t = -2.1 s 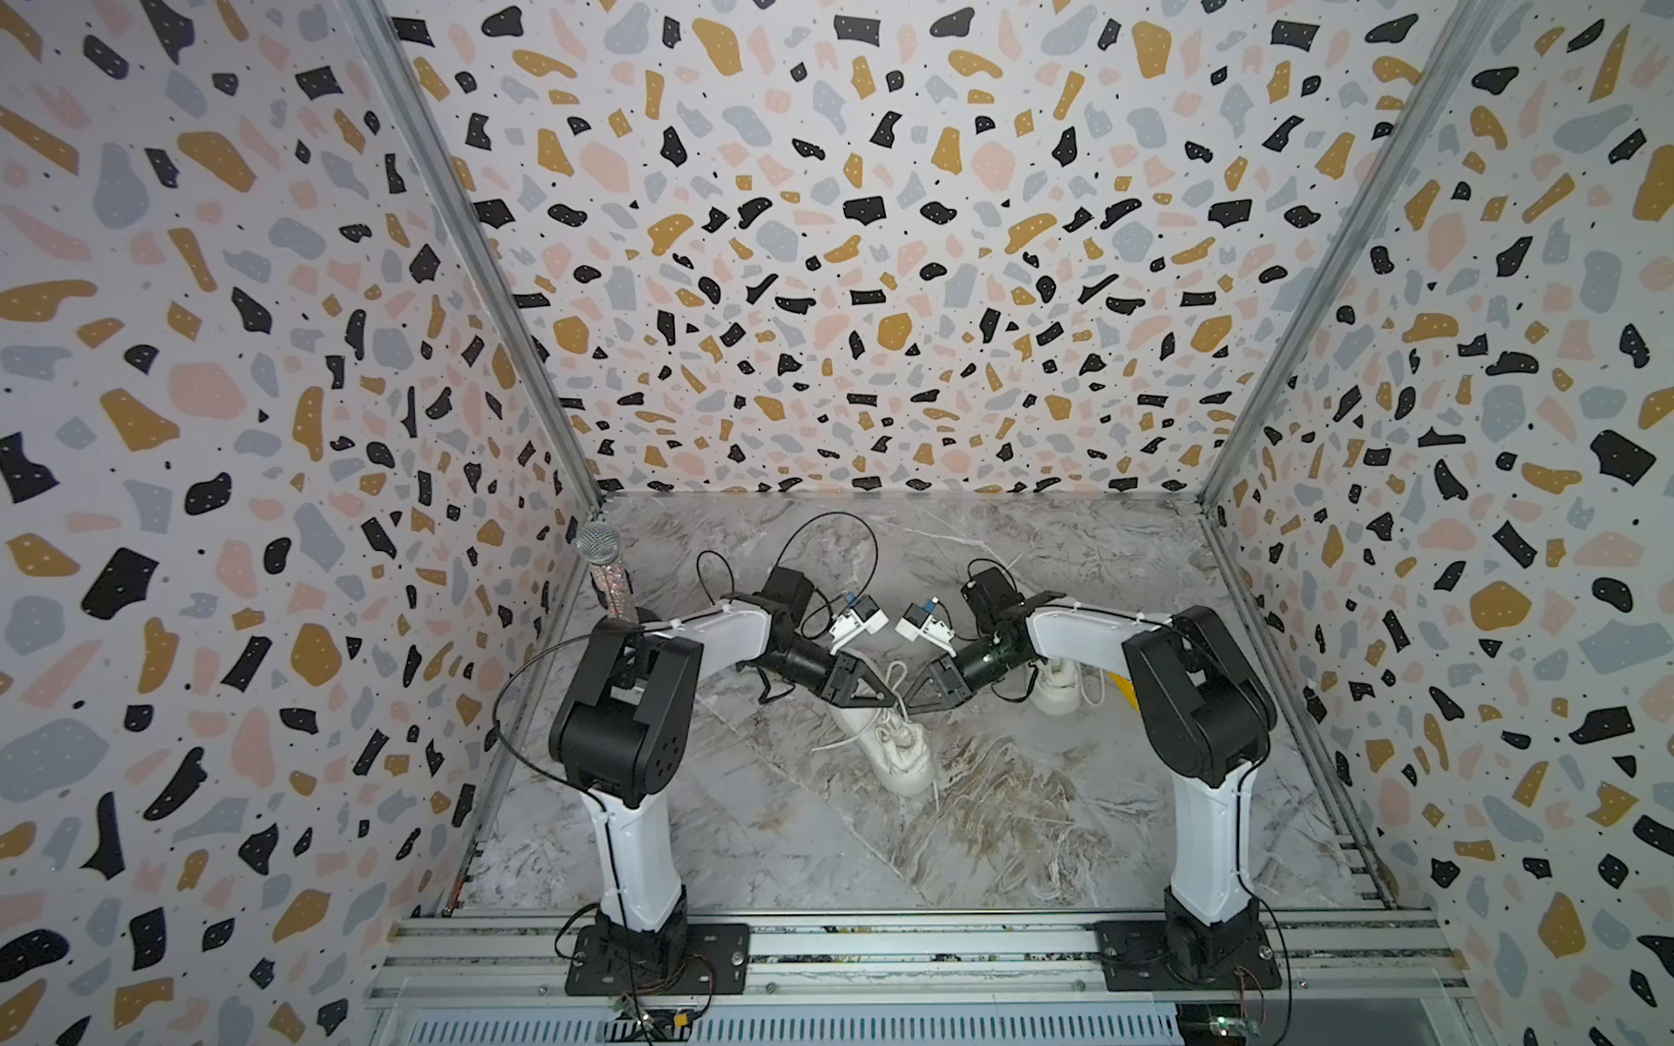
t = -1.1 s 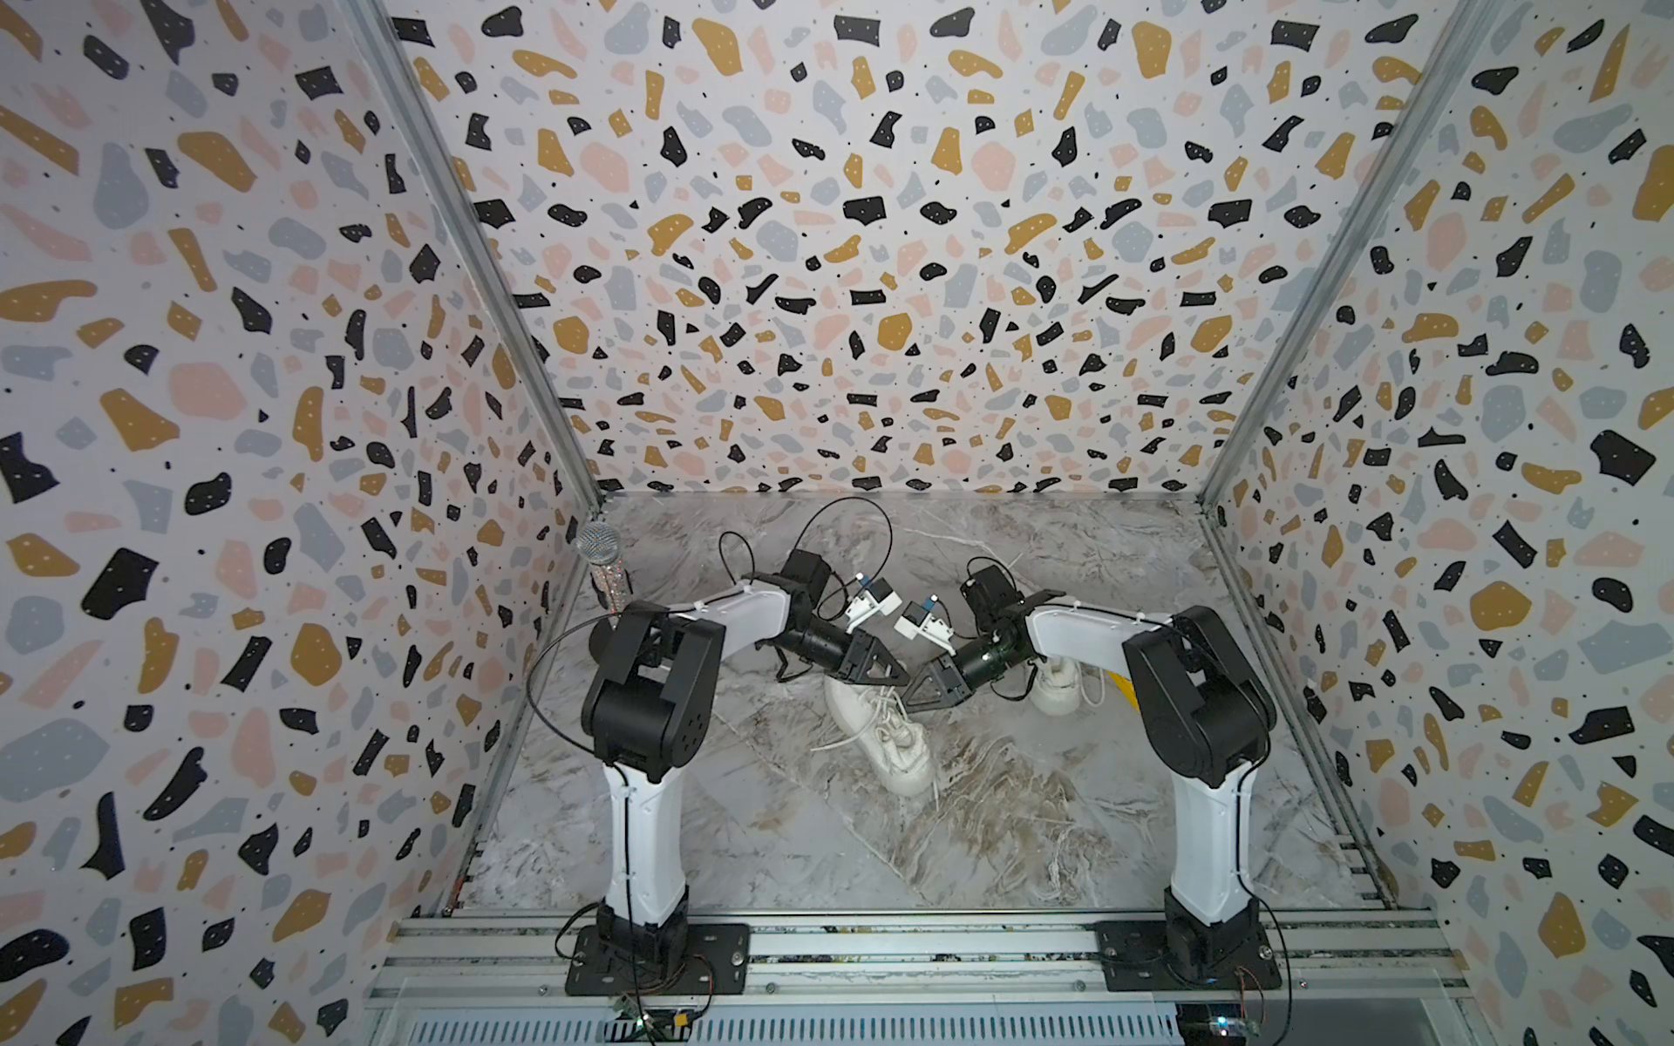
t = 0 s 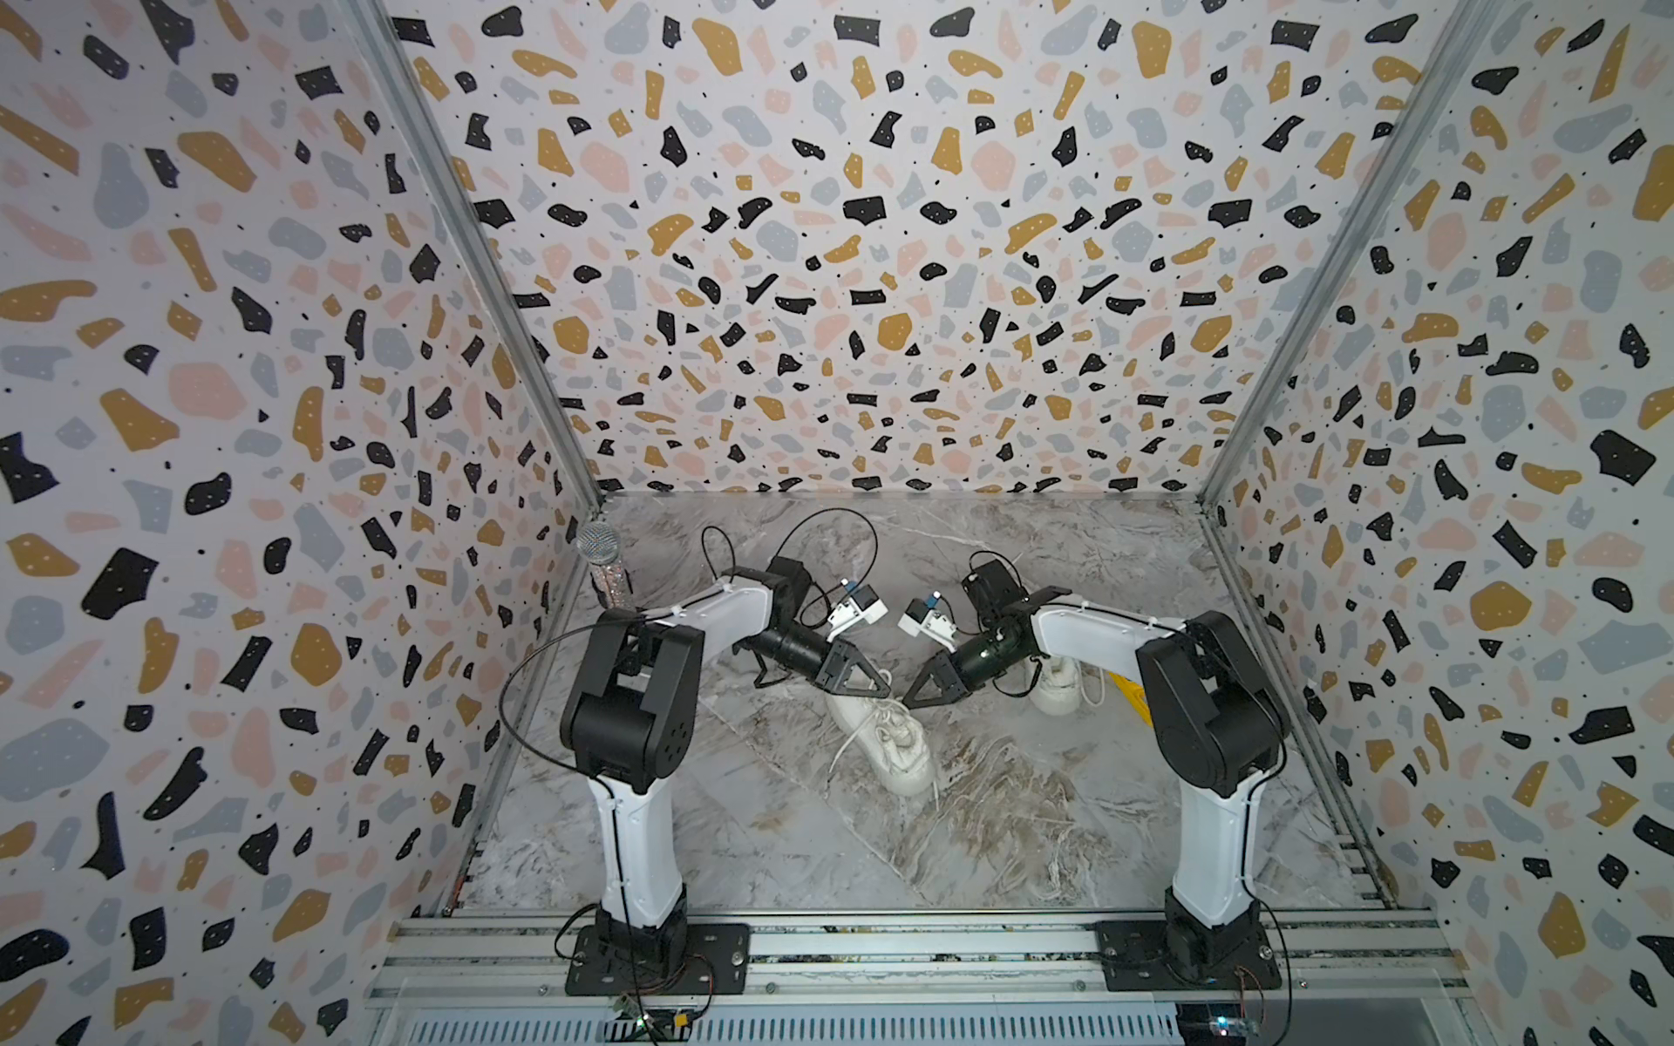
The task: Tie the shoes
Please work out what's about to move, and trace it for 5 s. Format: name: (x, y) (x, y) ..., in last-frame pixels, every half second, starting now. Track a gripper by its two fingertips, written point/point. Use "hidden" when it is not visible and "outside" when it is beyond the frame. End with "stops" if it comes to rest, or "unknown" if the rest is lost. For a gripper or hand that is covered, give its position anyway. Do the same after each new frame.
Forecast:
left gripper: (889, 690)/(884, 696) (882, 711)/(876, 717) (874, 714)/(868, 719) (871, 711)/(866, 717) (868, 710)/(863, 715) (864, 709)/(859, 714) stops

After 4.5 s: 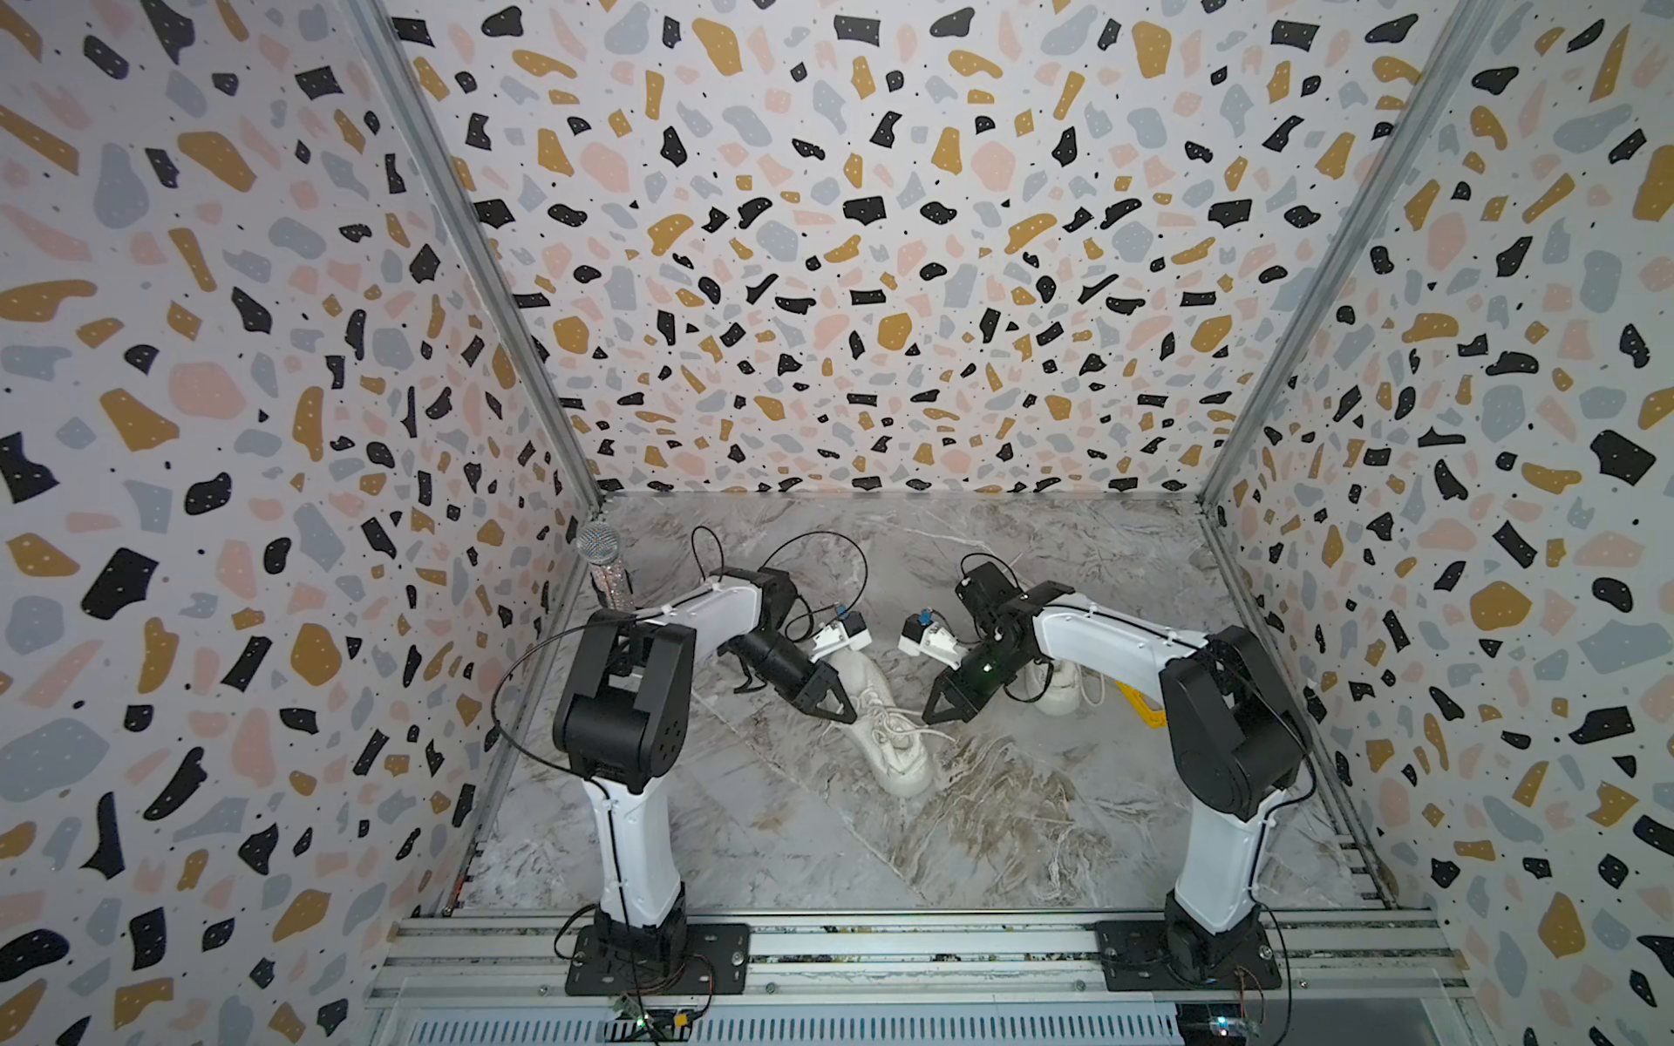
right gripper: (921, 717)/(929, 724) (912, 705)/(918, 716) (896, 676)/(895, 696) (889, 691)/(895, 709) (890, 696)/(896, 711) (895, 698)/(901, 711) (899, 700)/(907, 711) (912, 702)/(918, 711) (923, 702)/(930, 710) (933, 698)/(938, 706) (937, 693)/(943, 701)

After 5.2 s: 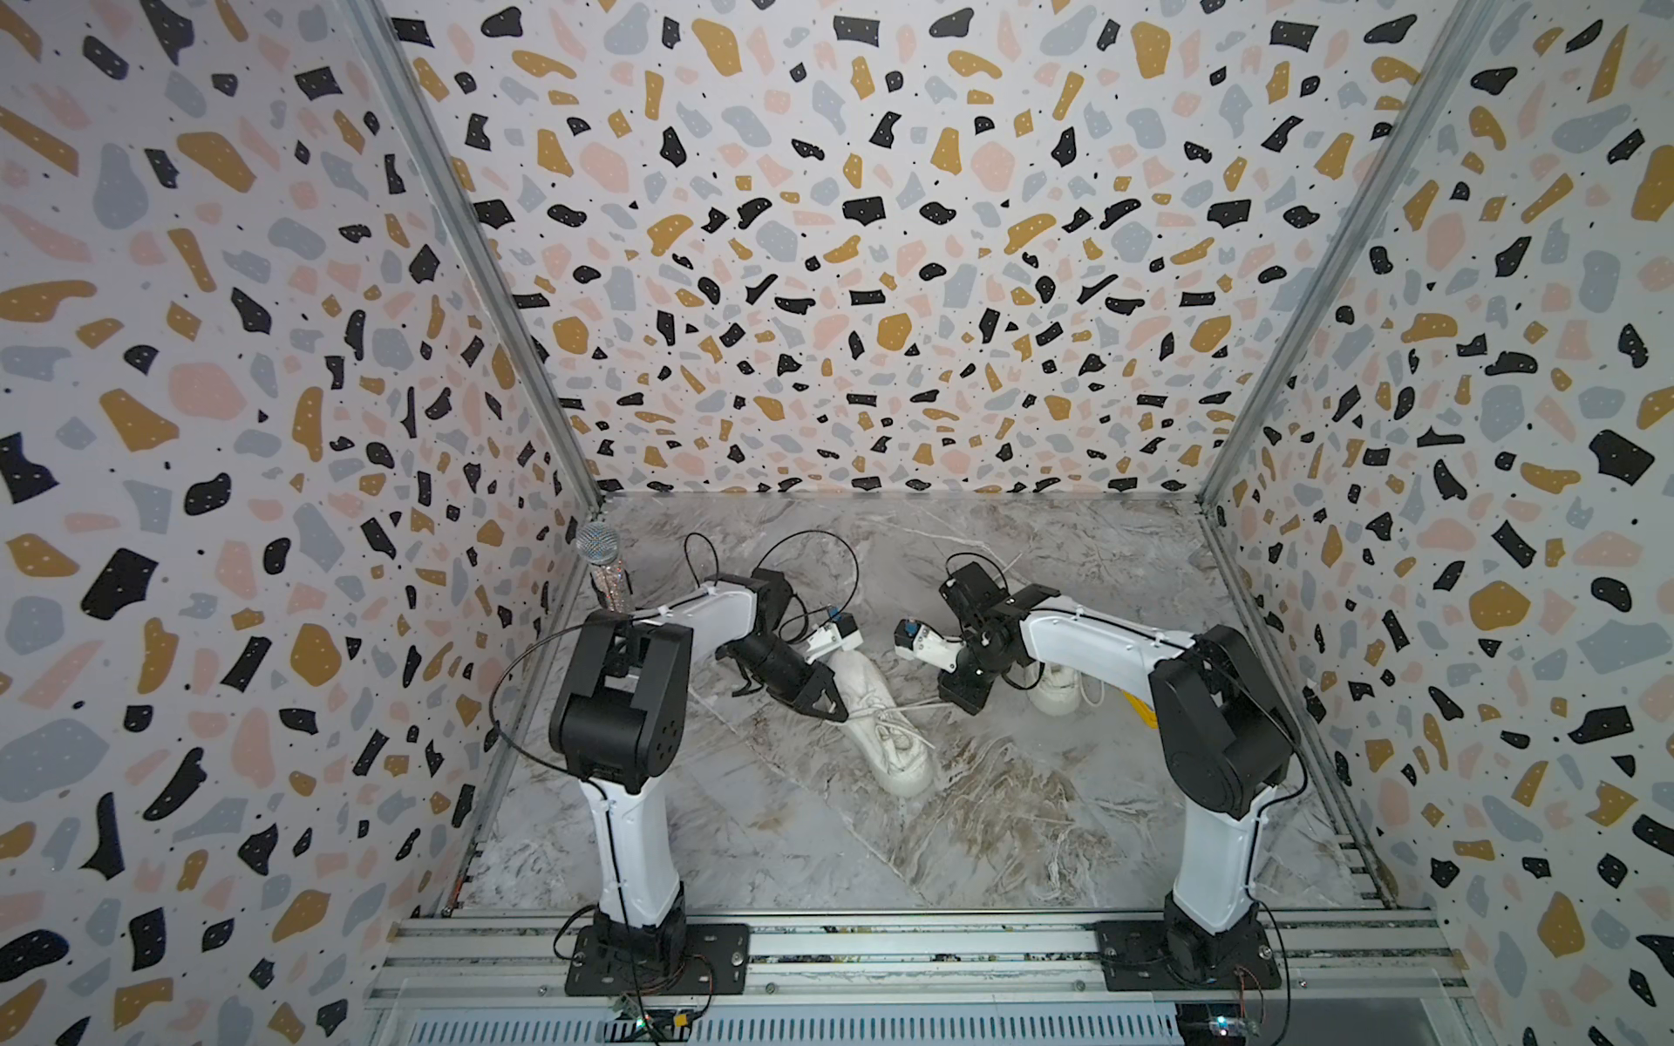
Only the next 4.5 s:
white lace-up shoe: (879, 722) (879, 722) (879, 722) (877, 720) (876, 719) (876, 719) (867, 707) (857, 662) (850, 601) (850, 601)
left gripper: (847, 717)/(842, 722) (846, 717)/(840, 722) (843, 711)/(838, 718) (840, 709)/(835, 714) (833, 710)/(824, 717) (803, 691)/(790, 699) (775, 673)/(764, 682) (767, 664)/(756, 675) (764, 654)/(751, 667) (832, 662)/(816, 675)
right gripper: (939, 690)/(944, 698) (941, 688)/(946, 696) (942, 688)/(947, 696) (944, 688)/(949, 696) (948, 683)/(956, 690) (921, 719)/(932, 727) (887, 712)/(900, 726) (872, 660)/(888, 678) (866, 609)/(882, 628) (1031, 646)/(1046, 664)

